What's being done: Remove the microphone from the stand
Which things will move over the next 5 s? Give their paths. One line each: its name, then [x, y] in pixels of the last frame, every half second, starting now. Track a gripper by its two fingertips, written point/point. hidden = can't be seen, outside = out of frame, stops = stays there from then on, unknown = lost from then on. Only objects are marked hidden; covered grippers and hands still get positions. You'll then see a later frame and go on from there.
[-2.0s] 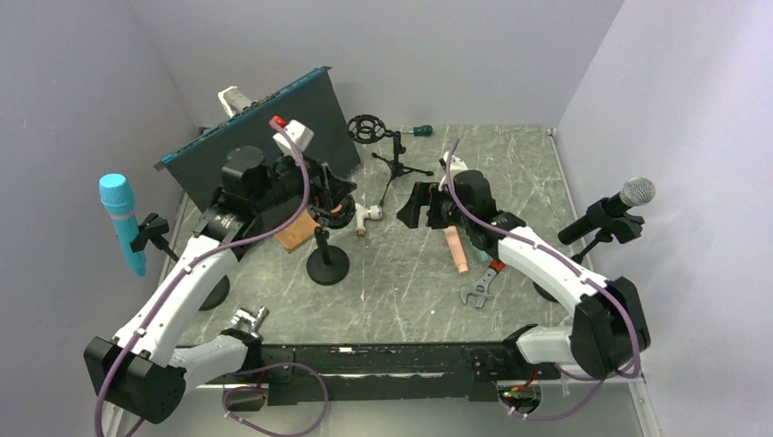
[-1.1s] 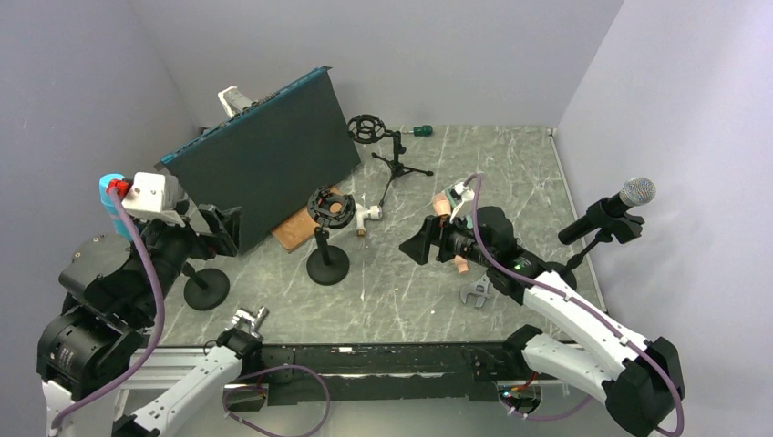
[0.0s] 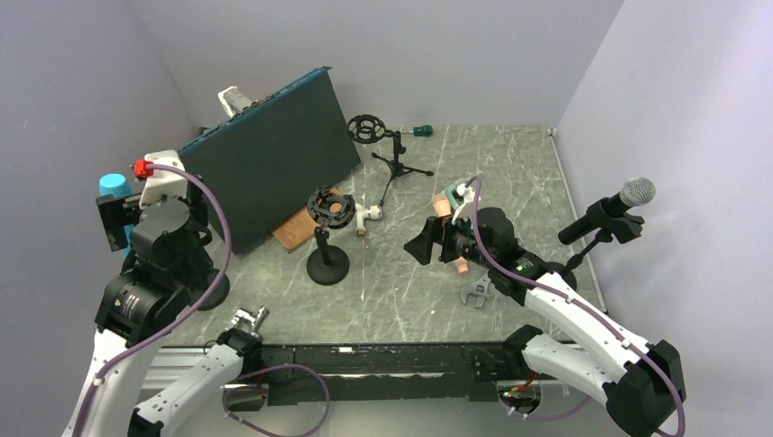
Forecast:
blue microphone: [123, 222] [123, 222] [123, 222] [127, 218] [139, 210] hidden hidden [237, 215] stops
black round-base stand with spring clip: [184, 264] [184, 264] [184, 264] [185, 263] [194, 259] [213, 249] [235, 250] [263, 260] stops
robot's left gripper: [114, 211]/[170, 198] [96, 213]/[148, 193] [97, 230]/[133, 207] [108, 215]/[127, 205] [120, 203]/[141, 196] [128, 182]/[151, 178] [199, 179]/[219, 183] [232, 193]/[250, 200] stops
robot's right gripper: [405, 245]/[432, 238] [407, 244]/[434, 236] [411, 244]/[438, 237] [412, 243]/[440, 236] [411, 244]/[439, 237] [409, 246]/[437, 239] [412, 241]/[441, 237] [395, 250]/[423, 241] [313, 260]/[336, 227] [253, 245]/[270, 214] [238, 246]/[255, 214]

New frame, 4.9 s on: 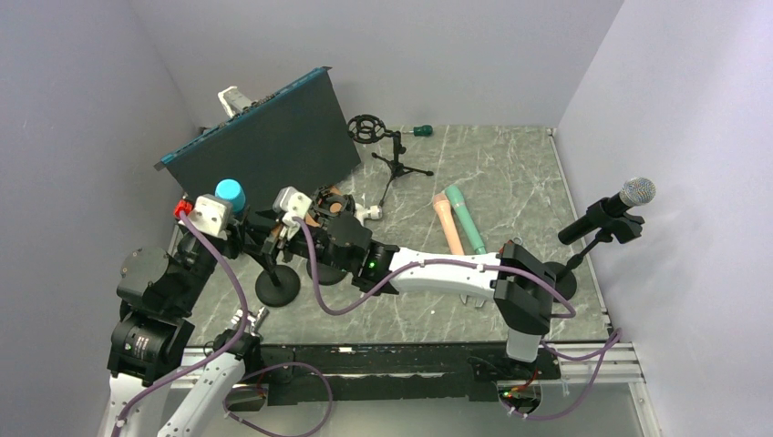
blue microphone: [233, 216] [233, 216] [230, 214] [143, 192] [140, 198] [197, 195] [288, 207] [298, 222] [319, 213] [357, 203] [398, 206]
robot's left gripper: [229, 197]/[247, 204] [229, 197]/[247, 204] [227, 195]/[246, 202] [158, 172]/[183, 175] [134, 180]/[159, 181] [159, 185]/[180, 188] [292, 197]/[302, 201] [303, 204]/[310, 209] [307, 204]/[322, 213] [262, 198]/[287, 204] [263, 205]/[263, 205]
robot's right gripper: [237, 246]/[254, 214] [242, 243]/[259, 216] [247, 237]/[253, 227] [244, 236]/[252, 224] [239, 239]/[255, 216] [254, 251]/[279, 214] [290, 259]/[305, 224] [299, 247]/[317, 226] [304, 243]/[312, 234] [359, 214]/[370, 209] [388, 219]/[399, 216]

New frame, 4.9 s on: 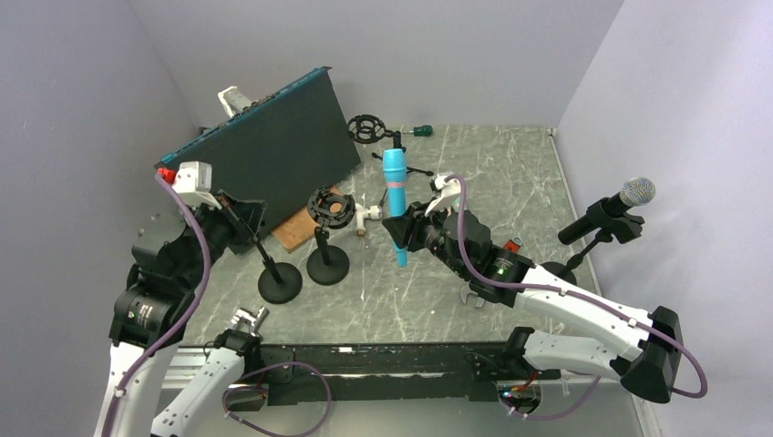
blue microphone: [397, 205] [403, 209] [404, 210] [406, 213] [408, 214] [410, 213] [411, 212] [415, 218] [422, 229] [425, 237] [428, 240]
robot's left gripper: [264, 202]/[264, 202] [267, 231]/[267, 231] [266, 206]/[295, 210] [211, 214]/[250, 210] [219, 232]/[250, 214] [233, 232]/[250, 217] [246, 219]/[251, 212] [251, 246]/[257, 239] [227, 237]/[261, 214] [237, 164]/[276, 172] [238, 192]/[280, 202]
robot's right gripper: [386, 219]/[397, 216] [393, 221]/[404, 219] [393, 222]/[404, 220] [396, 224]/[406, 222] [398, 225]/[408, 223] [400, 225]/[410, 223] [401, 225]/[411, 222] [400, 226]/[411, 224] [428, 243]/[439, 241] [425, 246]/[435, 242] [431, 250]/[447, 245]

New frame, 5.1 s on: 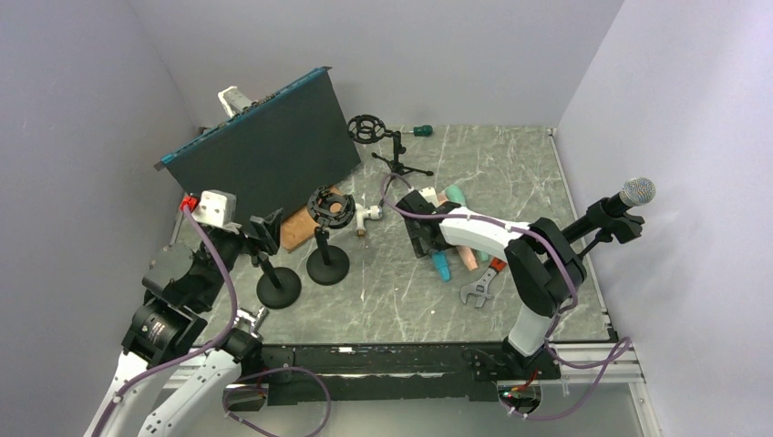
blue microphone: [429, 241] [424, 243] [417, 245] stops
black microphone with silver mesh head: [609, 210] [609, 210] [609, 210] [609, 210] [608, 209] [602, 203] [596, 199] [579, 173] [509, 158] [385, 204] [353, 220]
black round-base stand with ring holder: [583, 254] [583, 254] [583, 254] [583, 254] [583, 253] [578, 248] [576, 245] [558, 218] [490, 202] [393, 249] [380, 257]
robot's left gripper: [239, 197]/[280, 208] [237, 200]/[278, 213] [237, 202]/[278, 216] [239, 202]/[280, 217] [243, 202]/[284, 217] [243, 202]/[284, 217] [247, 201]/[287, 216] [250, 201]/[290, 216] [255, 201]/[295, 216] stops
robot's right gripper: [429, 250]/[453, 243] [410, 177]/[448, 173] [539, 145]/[586, 166] [569, 186]/[616, 213] [600, 206]/[643, 237] [603, 180]/[642, 207] [600, 175]/[623, 188] [606, 133]/[633, 145] [476, 121]/[496, 116] [366, 196]/[382, 181] [338, 196]/[360, 185]

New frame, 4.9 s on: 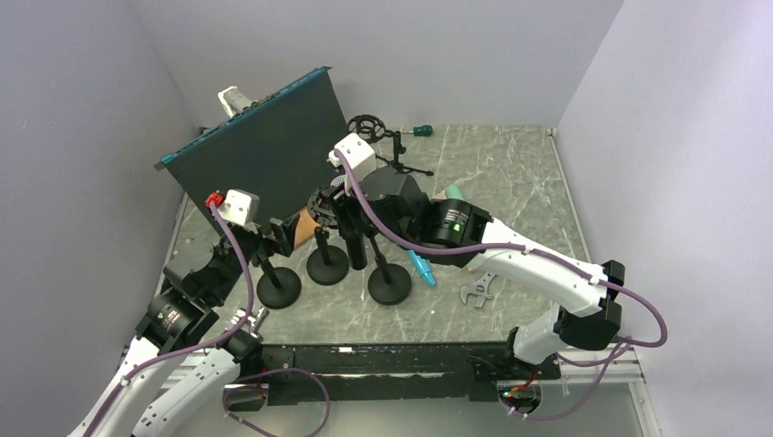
black microphone with silver mesh head: [350, 221] [361, 217] [377, 230] [377, 231] [377, 231] [369, 232] [363, 233] stops
black round-base stand with ring holder: [379, 256] [382, 260] [386, 267] [386, 267] [386, 267] [384, 269] [382, 271] [381, 273] [381, 275] [374, 271] [373, 273]
robot's left gripper: [258, 199]/[297, 213] [263, 199]/[302, 214] [301, 206]/[329, 235] [343, 195]/[361, 228] [379, 184]/[411, 215] [374, 196]/[391, 214] [371, 200]/[382, 223] [377, 207]/[385, 230] [377, 206]/[385, 229] [376, 197]/[384, 220] [377, 207]/[384, 230]
robot's right gripper: [335, 205]/[354, 190] [349, 195]/[376, 184] [349, 203]/[391, 185] [417, 197]/[455, 179] [445, 226]/[482, 215] [397, 266]/[425, 237] [391, 261]/[406, 224] [379, 267]/[385, 229] [375, 253]/[379, 232] [373, 247]/[377, 226] [375, 263]/[384, 225]

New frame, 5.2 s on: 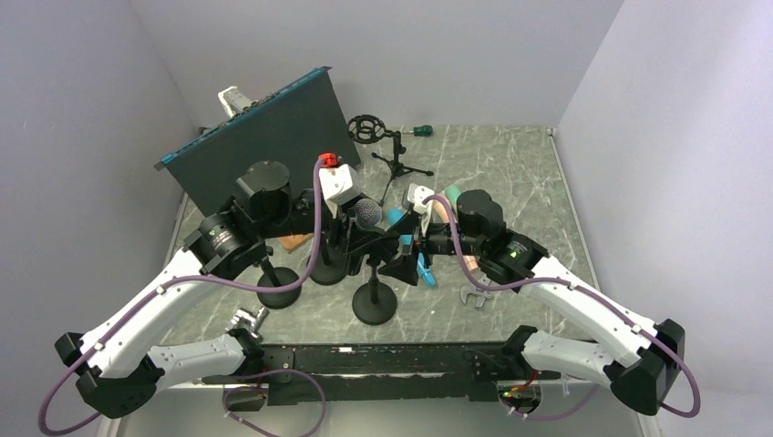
black microphone with silver mesh head: [361, 234] [361, 234] [361, 233] [354, 222] [293, 184] [270, 192] [299, 235] [338, 257] [379, 252] [403, 249] [443, 220]
black round-base stand with ring holder: [374, 276] [374, 276] [374, 276] [370, 271] [368, 261] stops
robot's left gripper: [379, 208]/[386, 231] [380, 208]/[387, 231] [379, 206]/[386, 230] [380, 199]/[387, 223] [335, 150]/[350, 178] [229, 135]/[253, 160] [304, 204]/[313, 232] [353, 223]/[358, 245] [393, 209]/[397, 224] [414, 208]/[418, 221] [364, 188]/[383, 216]
robot's right gripper: [378, 269]/[387, 233] [373, 260]/[379, 228] [377, 257]/[379, 240] [377, 255]/[380, 238] [371, 243]/[376, 224] [370, 242]/[377, 222] [371, 254]/[385, 220] [386, 255]/[399, 220] [388, 278]/[390, 249] [391, 271]/[391, 264] [427, 234]/[438, 229]

